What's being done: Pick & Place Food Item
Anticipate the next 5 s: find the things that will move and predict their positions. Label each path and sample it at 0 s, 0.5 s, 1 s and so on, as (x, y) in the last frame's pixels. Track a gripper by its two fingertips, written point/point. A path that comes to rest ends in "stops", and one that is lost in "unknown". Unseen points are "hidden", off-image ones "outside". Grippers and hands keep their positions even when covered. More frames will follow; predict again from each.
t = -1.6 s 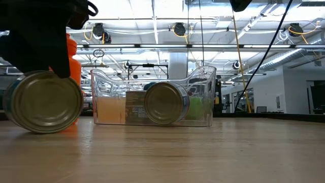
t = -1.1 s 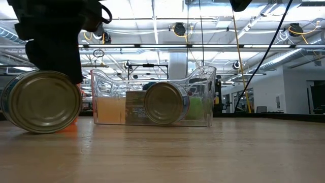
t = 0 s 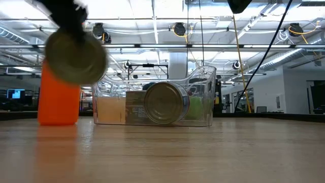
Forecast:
gold tin can with blue label: (76, 56) (115, 73) (153, 91) (184, 104) stops
orange water bottle: (60, 83) (60, 83) (60, 83) (60, 83) (60, 83) (60, 83) (60, 83) (60, 83) (60, 83) (65, 90) (66, 101)
robot's left gripper: (90, 48)/(86, 38) (166, 35)/(171, 29) (182, 79)/(188, 74) (181, 93)/(191, 88) (148, 43)/(150, 31) (87, 15)/outside (70, 17)/(67, 2) (71, 35)/(71, 29) (70, 38)/(70, 33) (61, 50)/(61, 50) (64, 49)/(65, 47)

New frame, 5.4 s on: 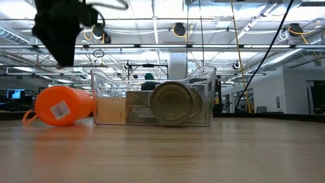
orange water bottle: (65, 105) (75, 106) (80, 107) (75, 107) (78, 107) (79, 107) (82, 108) (80, 84) (92, 57) (117, 59) (134, 82)
robot's left gripper: (65, 60)/(71, 59) (42, 88)/(54, 95) (57, 87)/(67, 93) (45, 100)/(55, 107) (46, 105)/(52, 109) (49, 106)/(50, 106) (54, 100)/(54, 100) (77, 43)/(77, 43) outside (123, 11)/(123, 11) (143, 42)/(143, 42)

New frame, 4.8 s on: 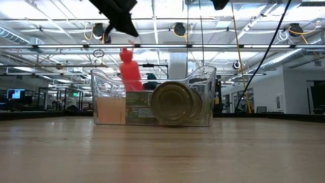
orange water bottle: (132, 79) (136, 87) (140, 81) (140, 87) (143, 93) (148, 93) (147, 93) (146, 95) (145, 102) hidden hidden
robot's left gripper: (138, 33)/(138, 33) (144, 48)/(144, 48) (142, 38)/(142, 38) (151, 49)/(151, 49) (155, 59)/(155, 58) (162, 53)/(162, 53) (164, 52)/(164, 51) (165, 43)/(169, 37) (145, 26)/(149, 20) (104, 36)/(105, 30) (38, 24)/(46, 15)
robot's right gripper: outside outside outside/(175, 0) outside/(175, 0) outside/(175, 0) outside/(175, 0) outside/(175, 0) outside/(175, 0) outside/(175, 3) outside/(176, 6) outside/(179, 15)

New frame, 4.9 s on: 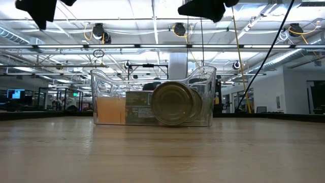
green water bottle: hidden hidden hidden hidden hidden (20, 94) (26, 105) (37, 105) (42, 106) (37, 105) (40, 97)
robot's left gripper: (45, 27)/(52, 19) outside outside outside outside outside (24, 91)/outside (48, 81)/(37, 80) (60, 27)/(59, 25) (60, 79)/(48, 73) (57, 102)/(47, 101)
robot's right gripper: outside/(178, 11) outside/(182, 16) outside/(183, 16) outside/(182, 14) outside/(182, 13) outside/(182, 13) outside/(180, 7) outside/(180, 6) outside/(180, 9) stops

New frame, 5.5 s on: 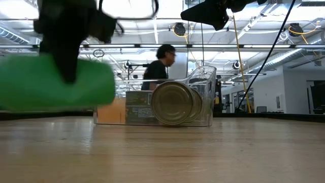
green water bottle: (51, 83) (103, 11) (126, 48) (131, 74) (130, 97) (127, 107) (126, 107) (123, 107) stops
robot's left gripper: (64, 87)/(67, 82) (110, 16)/(119, 5) (126, 45)/(134, 39) (122, 89)/(131, 87) (121, 97)/(135, 94) (125, 96)/(139, 93) (137, 61)/(144, 51) (115, 21)/(111, 5) (96, 33)/(89, 21) (87, 42)/(79, 29) (86, 47)/(76, 36)
robot's right gripper: outside/(181, 16) outside/(180, 16) outside/(180, 14) outside/(180, 14) outside/(180, 14) outside/(180, 14) outside/(181, 10) outside/(207, 0) outside/(235, 18) (256, 9)/(246, 26) (259, 19)/(251, 31)

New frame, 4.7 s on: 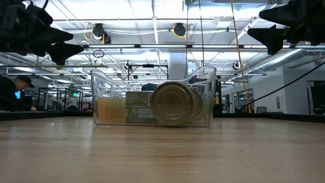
robot's left gripper: (86, 45)/(75, 32) (87, 53)/(82, 45) stops
robot's right gripper: (257, 15)/(247, 30) (262, 35)/(253, 43) (263, 39)/(253, 48) stops

